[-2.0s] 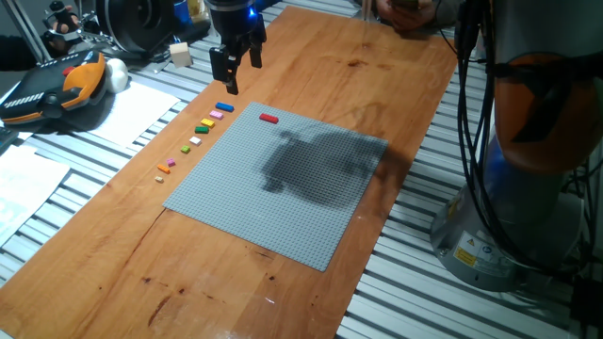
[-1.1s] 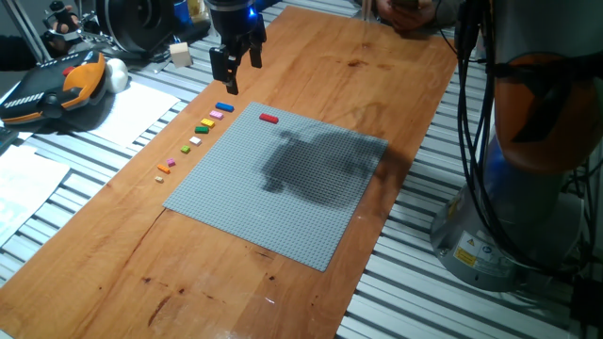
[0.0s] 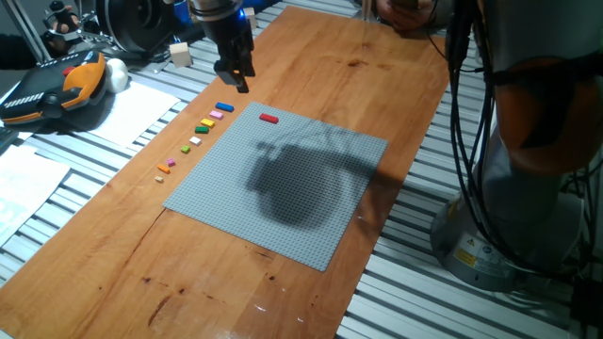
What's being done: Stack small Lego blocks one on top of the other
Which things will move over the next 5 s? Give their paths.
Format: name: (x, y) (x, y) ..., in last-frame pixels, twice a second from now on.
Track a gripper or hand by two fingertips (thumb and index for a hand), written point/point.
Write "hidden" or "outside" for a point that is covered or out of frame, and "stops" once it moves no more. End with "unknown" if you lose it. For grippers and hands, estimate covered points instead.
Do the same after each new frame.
human hand on the left: (69, 16)/(62, 27) (69, 16)/(62, 27) (69, 16)/(62, 27) (69, 16)/(62, 27) (69, 16)/(62, 27) (51, 1)/(43, 7) outside outside outside outside outside
gripper: (244, 89)/(249, 75) (246, 84)/(247, 82) (247, 82)/(247, 82) (247, 82)/(247, 82) (247, 83)/(247, 83) (246, 82)/(246, 82) (246, 82)/(246, 82) (237, 86)/(239, 83) (226, 85)/(228, 83) stops

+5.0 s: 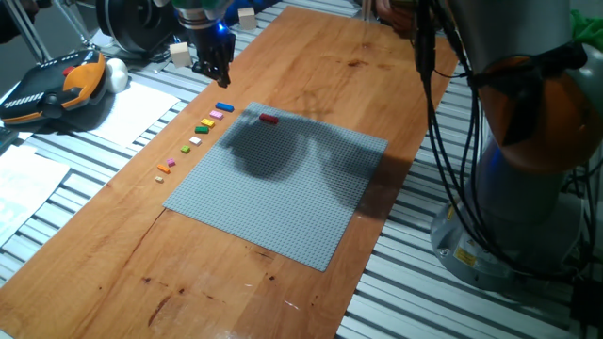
blue Lego brick: (224, 107) (224, 107) (224, 107) (224, 107) (224, 107) (224, 107) (224, 107) (224, 106) (225, 101) (236, 96) (236, 96)
human hand on the left: outside outside outside (45, 0)/(39, 3) (49, 1)/(43, 8) (48, 12)/(44, 23) (48, 13)/(44, 24) (47, 13)/(44, 23) (44, 10)/(41, 20) (45, 8)/(41, 19) (38, 1)/(31, 6)
gripper: (223, 84)/(225, 82) (218, 90)/(223, 84) (215, 96)/(221, 89) (217, 98)/(223, 91) (220, 104)/(225, 97) (222, 107)/(227, 101) (223, 109)/(228, 102) (224, 107)/(226, 103) (225, 101)/(228, 97) (236, 96)/(239, 92) (237, 96)/(240, 92)

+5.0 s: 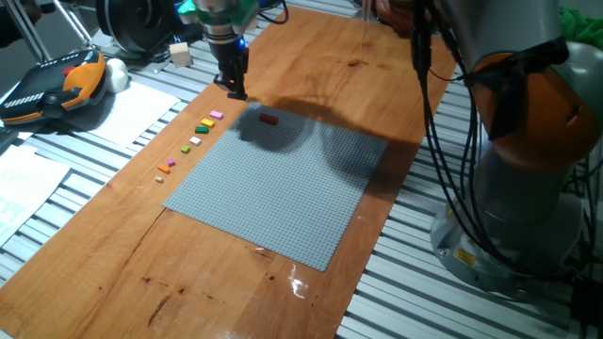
blue Lego brick: (236, 96) (237, 96) (254, 105) (267, 113) stops
human hand on the left: (38, 1)/(31, 6) outside outside (46, 9)/(42, 19) (49, 9)/(45, 20) stops
gripper: (237, 96)/(240, 92) (238, 97)/(240, 93) (256, 106)/(258, 102) (268, 114)/(271, 110) (269, 116)/(272, 112) stops

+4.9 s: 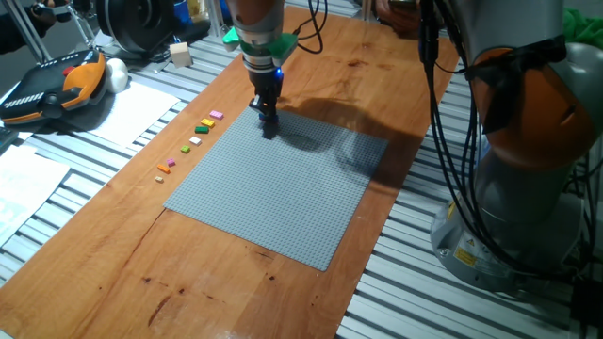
gripper: (269, 119)/(272, 115) (270, 120)/(273, 116) (270, 120)/(273, 116) (269, 119)/(272, 116) (266, 119)/(272, 111) (268, 113)/(269, 110) (270, 115)/(270, 115) (268, 114)/(268, 114) (259, 101)/(259, 101) (254, 92)/(254, 92) (251, 93)/(251, 93)

